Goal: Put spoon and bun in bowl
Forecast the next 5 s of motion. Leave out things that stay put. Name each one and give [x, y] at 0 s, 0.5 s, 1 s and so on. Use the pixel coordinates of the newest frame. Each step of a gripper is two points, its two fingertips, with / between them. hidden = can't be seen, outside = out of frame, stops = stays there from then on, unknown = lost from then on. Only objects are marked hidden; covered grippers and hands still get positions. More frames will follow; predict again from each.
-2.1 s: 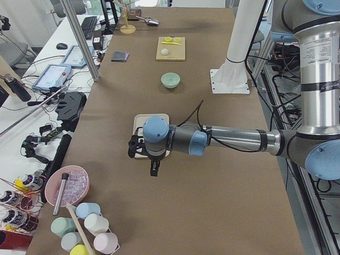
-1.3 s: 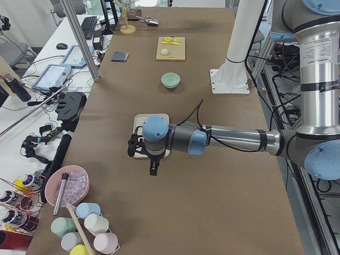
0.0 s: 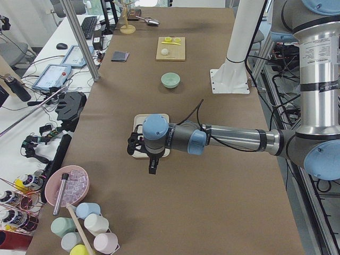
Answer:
white spoon: hidden hidden hidden hidden [154, 129] [154, 129] [154, 129] [153, 117] [152, 105] [156, 92] [163, 78]
robot's left gripper: [154, 170]/[157, 151] [151, 168]/[156, 149] [152, 167]/[157, 149] [150, 158]/[153, 141] [147, 138]/[148, 124] [149, 130]/[150, 119] [149, 134]/[149, 126] [149, 132]/[149, 130] [149, 113]/[149, 110] [155, 84]/[156, 82] [160, 77]/[161, 75]
robot's right gripper: [171, 6]/[170, 2] [171, 6]/[170, 2] [171, 6]/[169, 3] [169, 11]/[168, 8] [165, 25]/[165, 21] [164, 32]/[164, 28] [164, 36]/[164, 31] [164, 37]/[164, 32] [163, 38]/[163, 34] [163, 45]/[162, 40] [163, 50]/[163, 45]

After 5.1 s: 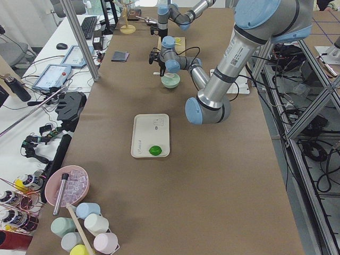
robot's left gripper: [161, 77]/[162, 75] [162, 78]/[162, 74] [160, 79]/[162, 69] [153, 87]/[157, 77] [148, 105]/[154, 94] [147, 111]/[153, 100] [144, 128]/[151, 117] [149, 152]/[156, 138] [155, 173]/[161, 157] [158, 182]/[161, 164] [160, 179]/[163, 161]
robot's right gripper: [163, 51]/[163, 46] [164, 52]/[163, 49] [162, 52]/[162, 51] [162, 62]/[162, 61] [166, 73]/[166, 73] [167, 68]/[169, 65] [163, 42]/[164, 38] [161, 21]/[160, 16] [162, 14]/[161, 9] stops

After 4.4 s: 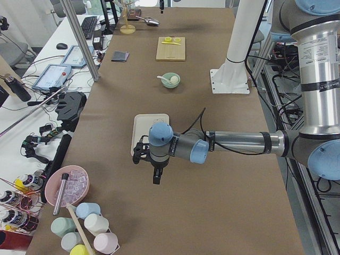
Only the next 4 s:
robot's left gripper: [158, 181]/[161, 163] [159, 180]/[162, 162] [163, 174]/[165, 156] [159, 178]/[161, 160] [153, 176]/[157, 158] [154, 177]/[157, 159] [156, 182]/[159, 163] [157, 185]/[159, 166] [155, 182]/[158, 163]
robot's right gripper: [162, 13]/[161, 8] [162, 11]/[161, 7] [163, 11]/[163, 7] [165, 12]/[164, 8] [166, 13]/[166, 9] stops

